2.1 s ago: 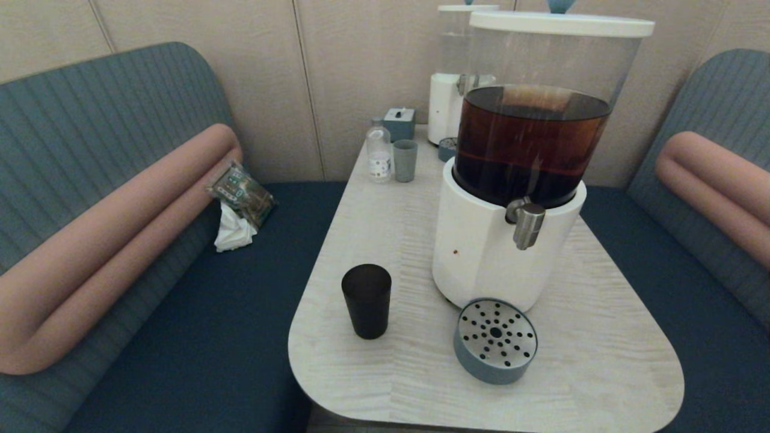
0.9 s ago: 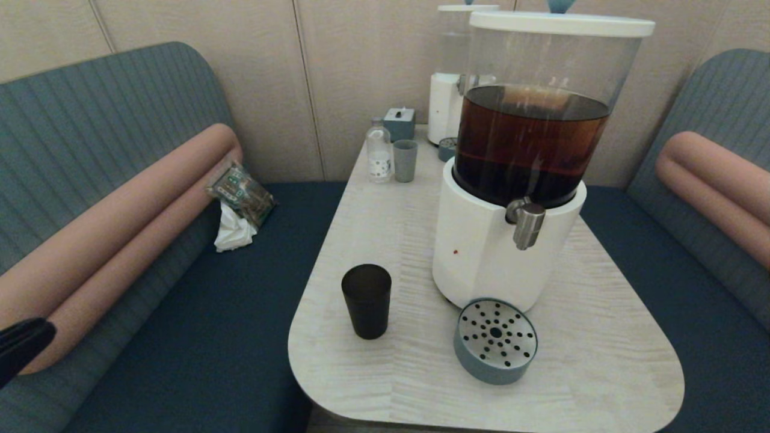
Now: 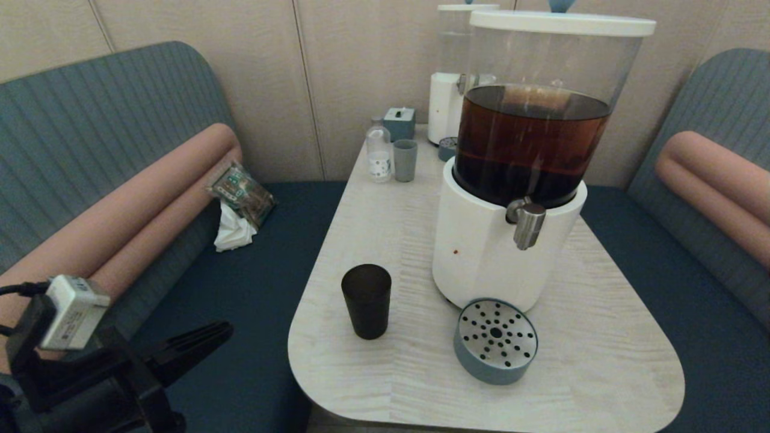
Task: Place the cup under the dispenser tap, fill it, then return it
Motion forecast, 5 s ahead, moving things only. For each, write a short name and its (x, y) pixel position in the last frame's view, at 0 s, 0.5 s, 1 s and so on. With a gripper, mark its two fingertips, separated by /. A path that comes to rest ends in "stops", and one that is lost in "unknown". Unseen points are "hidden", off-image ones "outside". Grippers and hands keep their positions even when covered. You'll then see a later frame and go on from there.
robot's left gripper: (229, 324)/(230, 325) (253, 314)/(254, 315) (254, 315)/(274, 330) (262, 312)/(295, 341) (252, 319)/(294, 349) (246, 312)/(290, 349) (280, 310)/(314, 348) (307, 285)/(338, 315) (322, 287)/(347, 320) (334, 285)/(356, 321) (344, 278)/(366, 313)

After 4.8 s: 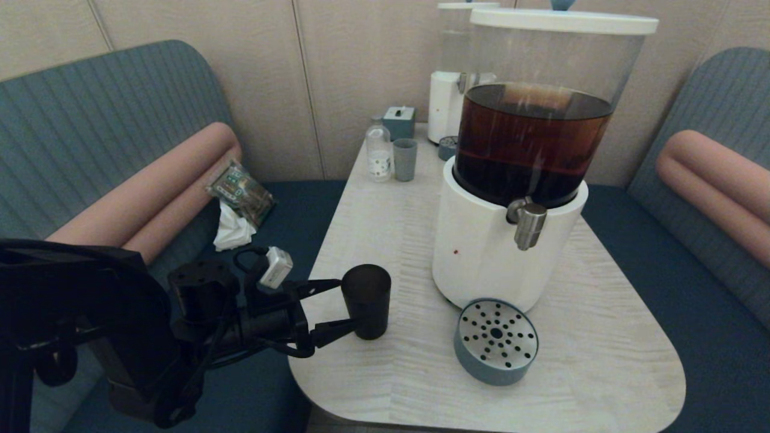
black plastic cup: (367, 301) (369, 299) (370, 296) (369, 293) (368, 288) (366, 286) (360, 287) (353, 288) (380, 296) (441, 299) (463, 298)
robot's left gripper: (340, 281)/(363, 318) (351, 275)/(373, 310) (358, 278)/(380, 312) (360, 273)/(383, 305) (364, 274)/(383, 298) (368, 280)/(382, 298) (356, 270)/(370, 291) (356, 277)/(370, 309) (382, 282)/(396, 315) (441, 286)/(458, 319) (471, 287)/(491, 316)

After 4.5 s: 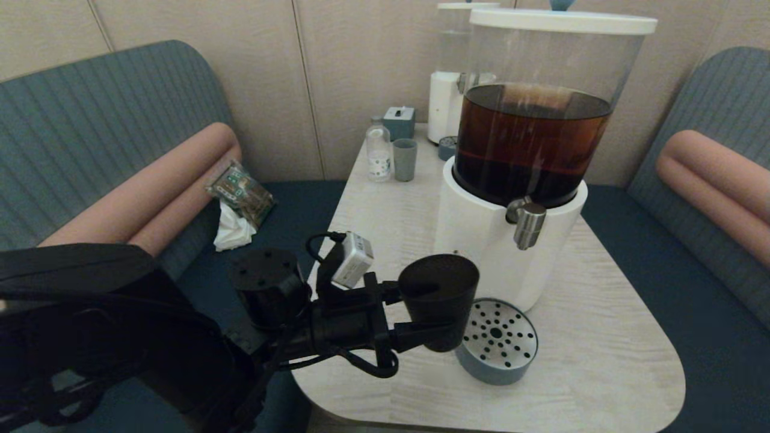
black plastic cup: (439, 300) (461, 298) (483, 297) (497, 298) (497, 303) stops
robot's left gripper: (438, 286)/(454, 319) (470, 288)/(489, 317) (486, 276)/(509, 301) (490, 286)/(514, 310) (486, 291)/(510, 314) (489, 291)/(514, 315) (485, 287)/(522, 323) (481, 285)/(526, 329) (472, 284)/(520, 330) (455, 293)/(505, 345) (411, 288)/(442, 321)

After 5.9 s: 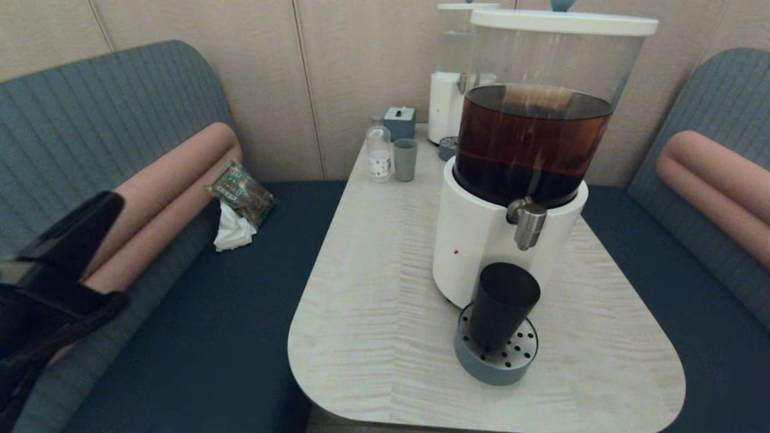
robot's left gripper: (115, 198)/(117, 198) outside outside outside outside outside outside stops

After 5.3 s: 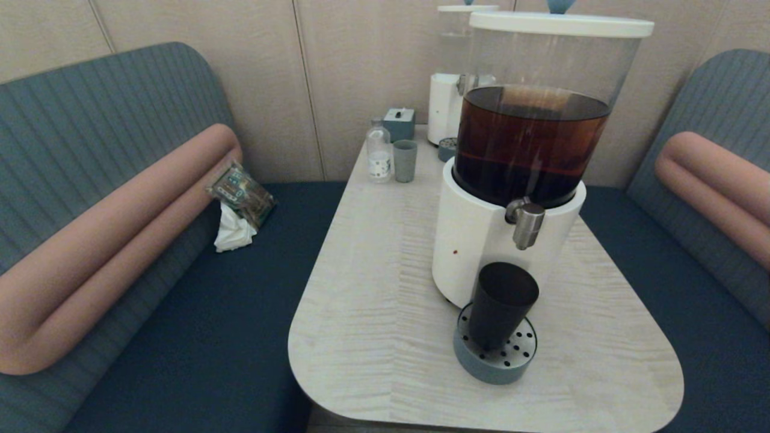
robot's right gripper: outside outside (736, 211)/(737, 211) (688, 193)/(689, 193) (622, 187)/(623, 187) (583, 184)/(584, 184) (564, 186)/(565, 186) (557, 188)/(558, 188) (561, 181)/(562, 181) (563, 179)/(564, 179) (552, 183)/(553, 183)

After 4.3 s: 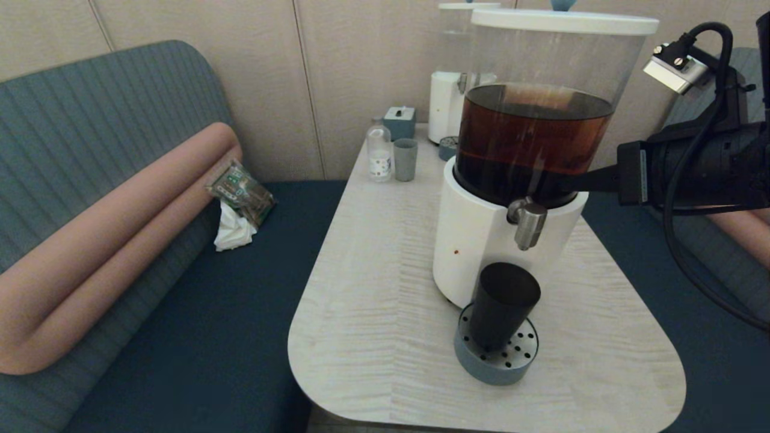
robot's right gripper: (564, 178)/(565, 178) (555, 181)/(556, 181) (549, 189)/(550, 189) (544, 192)/(545, 192) (541, 195)/(542, 195) (537, 198)/(537, 198) (537, 204)/(538, 204) (539, 203)/(540, 203) (545, 195)/(546, 195) (540, 195)/(540, 195) (533, 197)/(534, 196)

